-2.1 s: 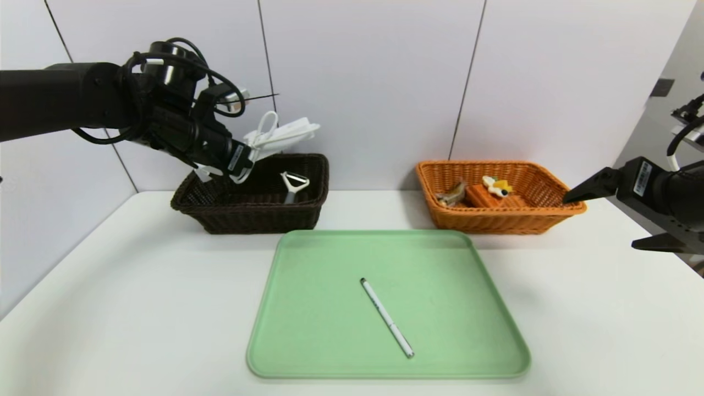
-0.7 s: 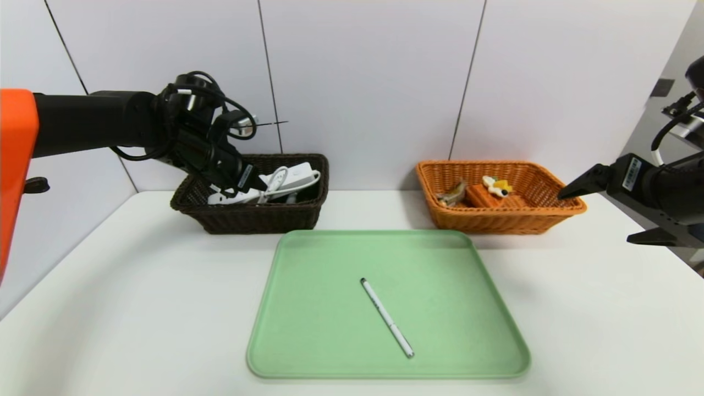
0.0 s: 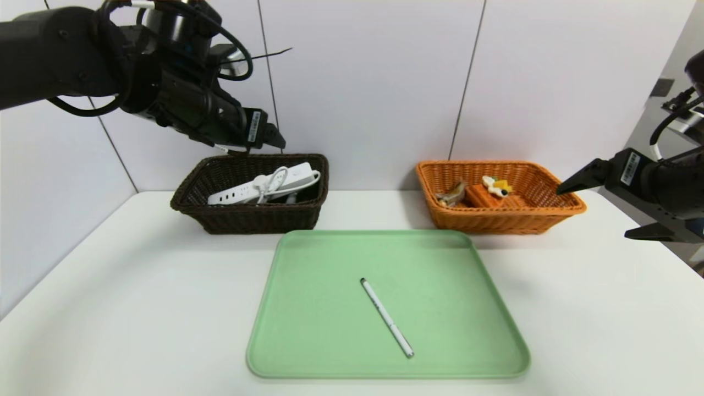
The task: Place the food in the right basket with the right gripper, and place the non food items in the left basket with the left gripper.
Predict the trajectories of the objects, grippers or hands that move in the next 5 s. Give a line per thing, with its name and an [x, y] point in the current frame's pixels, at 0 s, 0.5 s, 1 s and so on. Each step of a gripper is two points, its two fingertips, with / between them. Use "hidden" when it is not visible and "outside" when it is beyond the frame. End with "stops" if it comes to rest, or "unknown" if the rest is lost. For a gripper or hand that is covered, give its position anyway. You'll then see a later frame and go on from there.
white pen: [387, 318] [387, 318] [387, 318] [387, 318] [387, 318] [387, 318] [387, 318] [387, 318] [387, 318] [382, 314] [374, 308]
robot's left gripper: [238, 139]/[282, 143] [268, 212]/[332, 194] [312, 278]/[380, 251] [337, 297]/[404, 275] [342, 305]/[409, 291] [348, 305]/[411, 294] [350, 312]/[411, 302] [347, 310]/[408, 306] [349, 313]/[403, 311] [374, 313]/[377, 313] [371, 311]/[373, 311]
robot's right gripper: [568, 194]/[637, 234] [566, 199]/[635, 238] [568, 217]/[640, 257] [573, 228]/[645, 270] [572, 231]/[645, 273] [573, 236]/[647, 278] [572, 238]/[645, 280] [571, 238]/[644, 280] [567, 231]/[638, 272] [566, 227]/[636, 268] [566, 225]/[636, 266]

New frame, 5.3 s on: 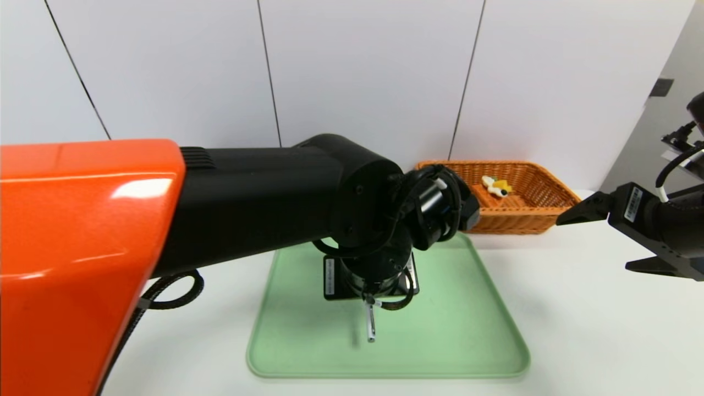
white pen: [370, 304] [318, 250] [266, 196] [232, 167] [232, 184] [230, 191] [229, 199] stops
robot's left gripper: [368, 284]/[370, 284] [332, 198]/[334, 197] [242, 135]/[243, 134] [232, 167]/[233, 166] [229, 181]/[230, 180] [220, 192]/[237, 174] [207, 179]/[236, 152] [185, 154]/[231, 140] [148, 129]/[206, 140] [43, 129]/[128, 146] outside
robot's right gripper: [567, 226]/[637, 267] [566, 226]/[636, 268] [561, 226]/[631, 267] [559, 229]/[629, 269] [558, 229]/[627, 269] [556, 230]/[627, 268] [556, 226]/[626, 239] [558, 230]/[620, 214] [566, 230]/[629, 215] [631, 223]/[703, 212] outside

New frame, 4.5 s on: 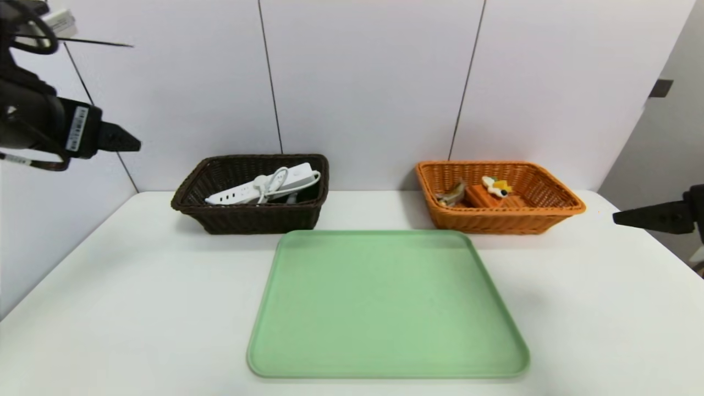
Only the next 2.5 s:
robot's left gripper: [54, 126]/[136, 143] outside outside outside outside outside
robot's right gripper: [625, 222]/[697, 211] outside outside outside outside outside

